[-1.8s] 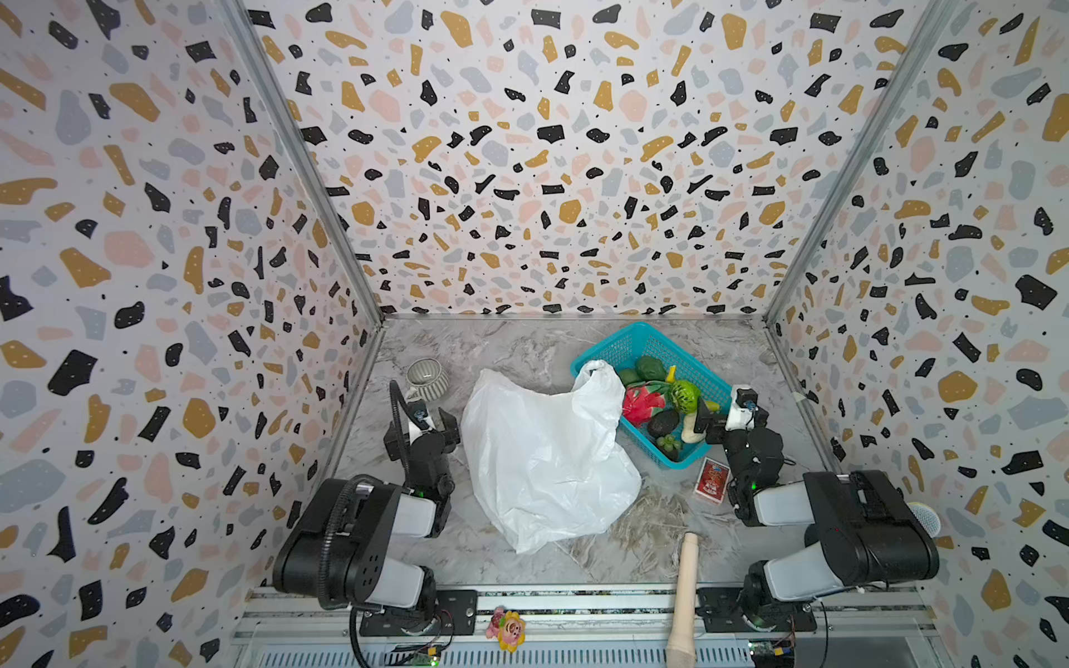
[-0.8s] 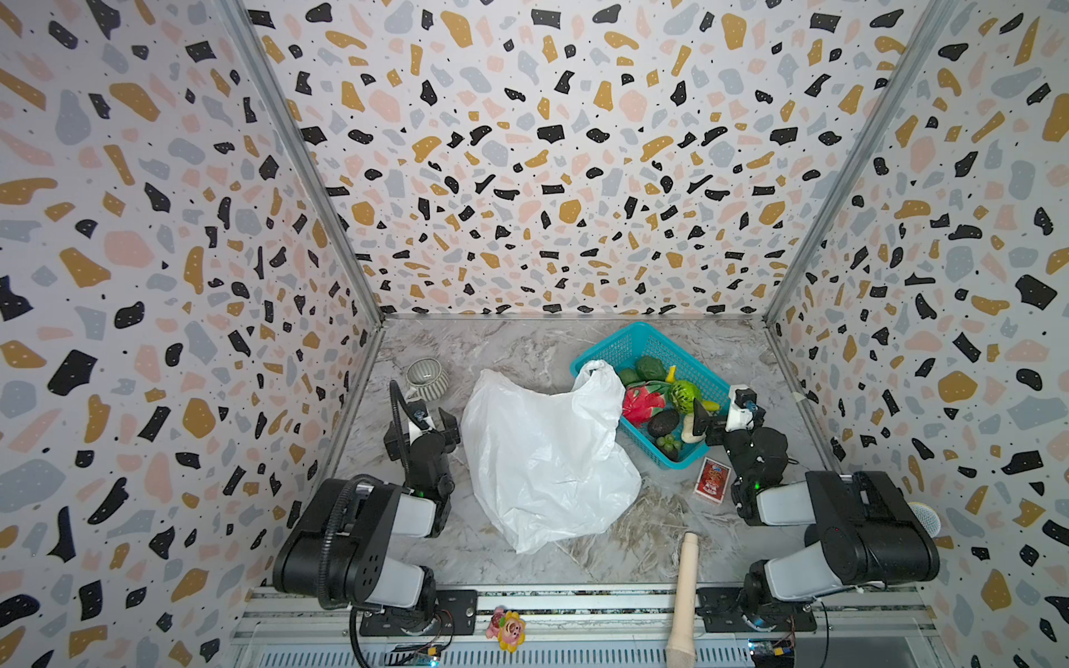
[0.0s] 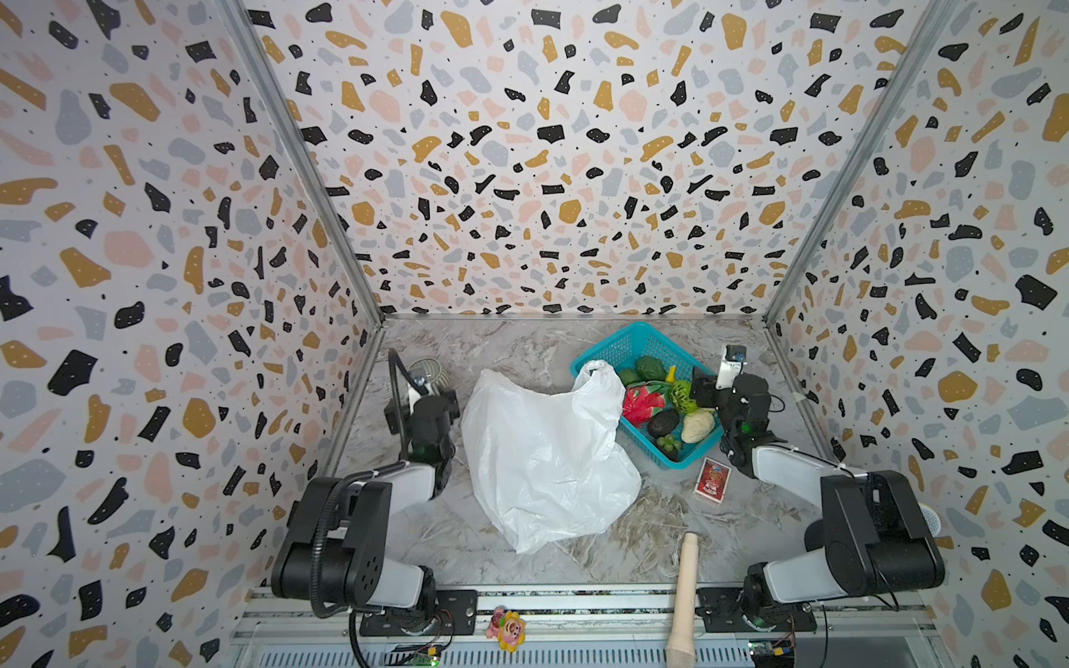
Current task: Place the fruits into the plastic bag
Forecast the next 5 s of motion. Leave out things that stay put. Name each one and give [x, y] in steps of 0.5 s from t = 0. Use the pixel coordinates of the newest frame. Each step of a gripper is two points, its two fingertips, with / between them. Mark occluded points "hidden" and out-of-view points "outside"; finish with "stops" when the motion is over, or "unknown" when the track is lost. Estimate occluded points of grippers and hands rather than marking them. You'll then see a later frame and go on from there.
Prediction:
white plastic bag: [548, 458] [548, 458] [548, 459] [531, 437] [489, 351] [508, 366] [517, 376] [518, 379] [528, 385] [538, 391] [542, 394]
robot's left gripper: [394, 399]/[438, 387] [432, 339]/[473, 328] [473, 389]/[504, 383] [495, 372]/[496, 371] [502, 263]/[504, 264] [531, 344]/[532, 344] [502, 379]/[503, 379] [501, 371]/[502, 371] [511, 379]/[512, 380] stops
robot's right gripper: [695, 368]/[728, 370] [674, 378]/[710, 384] [671, 391]/[708, 395] [674, 389]/[711, 393] [669, 355]/[704, 357] [633, 373]/[665, 368] [633, 372]/[667, 374] [662, 378]/[702, 388] [671, 391]/[705, 401] [682, 387]/[699, 393] [677, 387]/[709, 400]

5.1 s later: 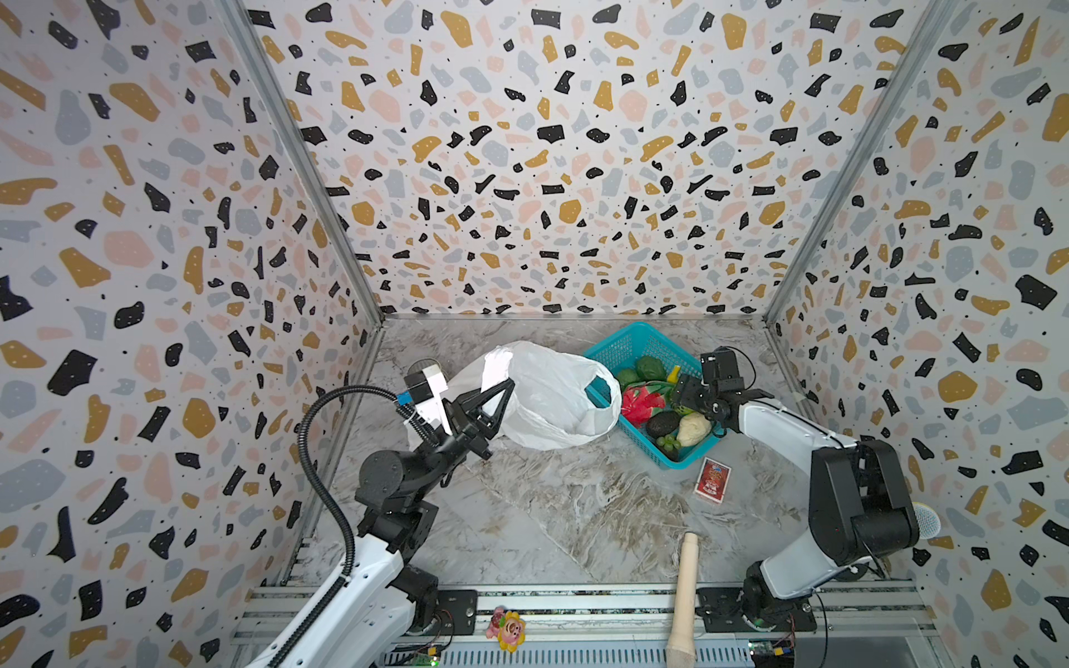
white plastic bag: [543, 394] [543, 397] [541, 397] [536, 395] [547, 397] [567, 406] [571, 414] [568, 417] stops
light green bumpy fruit: [683, 396] [683, 396] [662, 391] [567, 396] [549, 410] [562, 430] [553, 428] stops
robot's right gripper: [679, 389]/[710, 402] [676, 393]/[701, 405] [663, 372]/[688, 380] [535, 389]/[555, 377] [532, 420]/[555, 414] [545, 398]/[577, 388] [548, 408]/[572, 390] [648, 339]/[682, 341] [667, 387]/[707, 398] [670, 412]/[712, 416] [671, 416]/[711, 414]

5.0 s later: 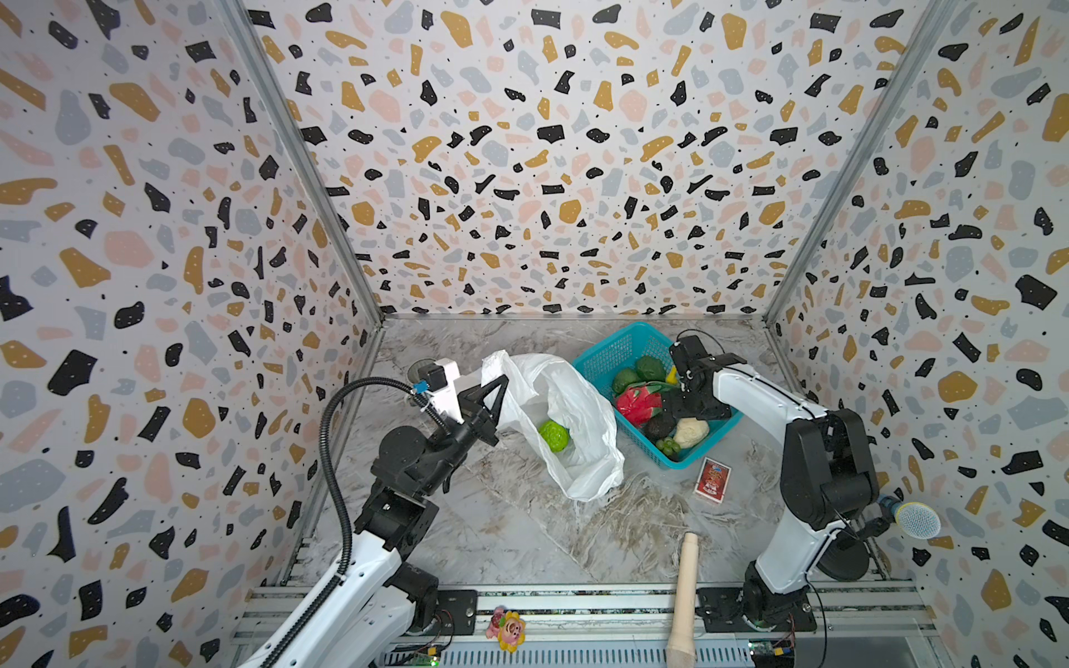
beige pear: [690, 431] [690, 434] [688, 436] [685, 422] [613, 394] [560, 411] [561, 411] [575, 426] [586, 434] stops
robot's right gripper: [671, 416]/[711, 414] [670, 426]/[711, 419] [674, 430]/[705, 426] [676, 417]/[697, 418] [604, 388]/[621, 379] [541, 411]/[555, 397] [545, 388]/[564, 380] [548, 394]/[579, 381] [612, 379]/[642, 370] [653, 384]/[685, 393] [641, 422]/[672, 428]

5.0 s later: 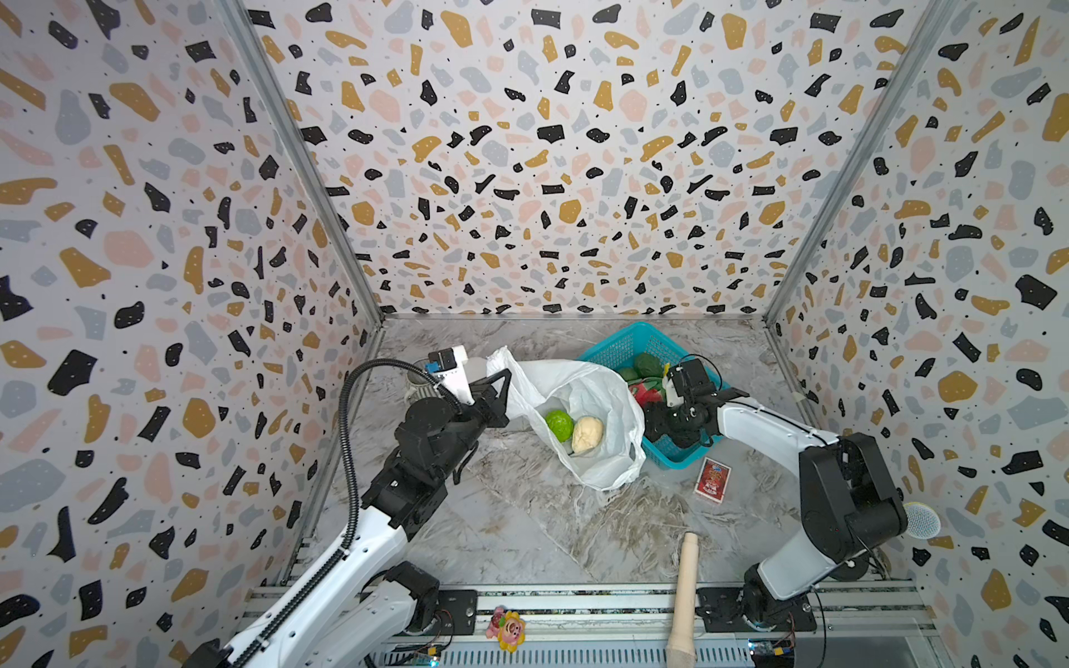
black avocado: [655, 426] [656, 426] [668, 392] [612, 392] [565, 411] [544, 413] stops
robot's right gripper: [640, 424]/[672, 430] [648, 432]/[667, 434] [653, 401]/[672, 404] [601, 399]/[615, 389] [553, 432]/[569, 422] [527, 422]/[554, 407] [560, 416]/[583, 397] [656, 368]/[693, 372] [667, 413]/[704, 418] [666, 430]/[699, 432] [653, 433]/[670, 434]

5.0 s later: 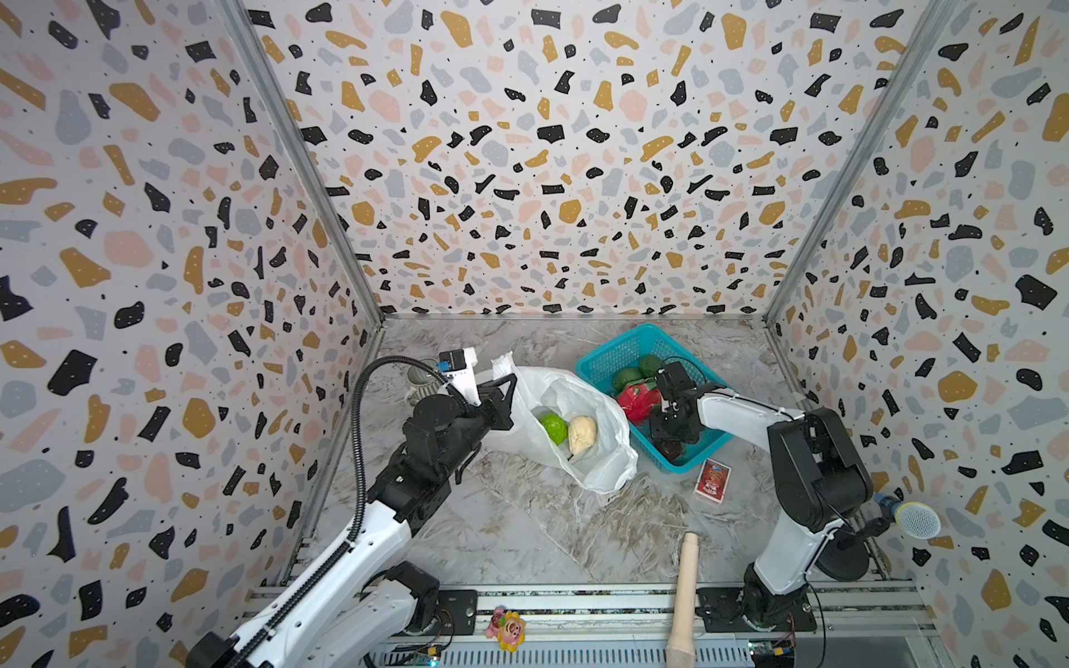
dark purple mangosteen: [671, 448] [666, 448] [666, 448] [666, 448] [666, 452] [666, 453] [657, 414] [597, 417] [566, 421] [565, 403] [565, 404]
robot's right gripper: [653, 434]/[672, 435] [660, 409]/[660, 409] [666, 389]/[666, 389] [655, 422]/[685, 427] [651, 440]/[681, 442] [655, 447]/[664, 448] [650, 406]/[662, 407] [582, 398]/[590, 391] [545, 408]/[554, 403] [547, 391]/[569, 383] [609, 369]/[633, 361]

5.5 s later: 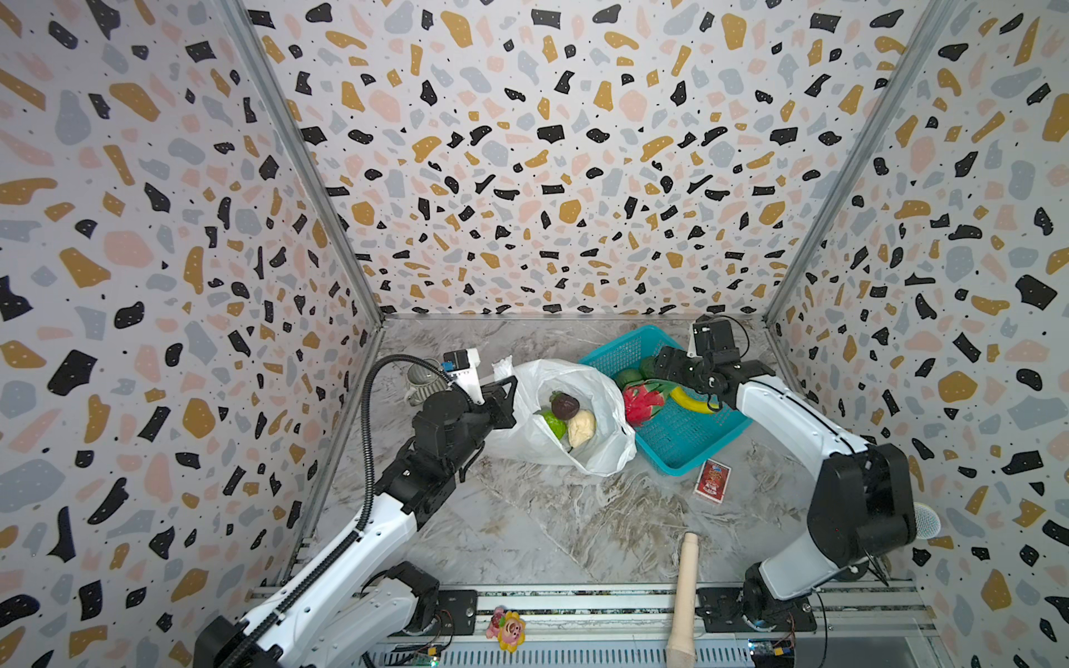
yellow banana: [688, 397] [689, 403] [685, 407] [683, 410] [678, 384] [655, 358] [576, 403] [538, 406] hidden hidden hidden
robot's right gripper: [656, 361]/[690, 373] [676, 385]/[708, 399] [667, 411]/[692, 424] [672, 417]/[681, 422] [689, 402]/[697, 406] [637, 385]/[644, 383] [572, 439]/[578, 434] [528, 422]/[538, 415] [549, 416]/[573, 395] [637, 360]/[675, 359] [642, 393]/[677, 407]

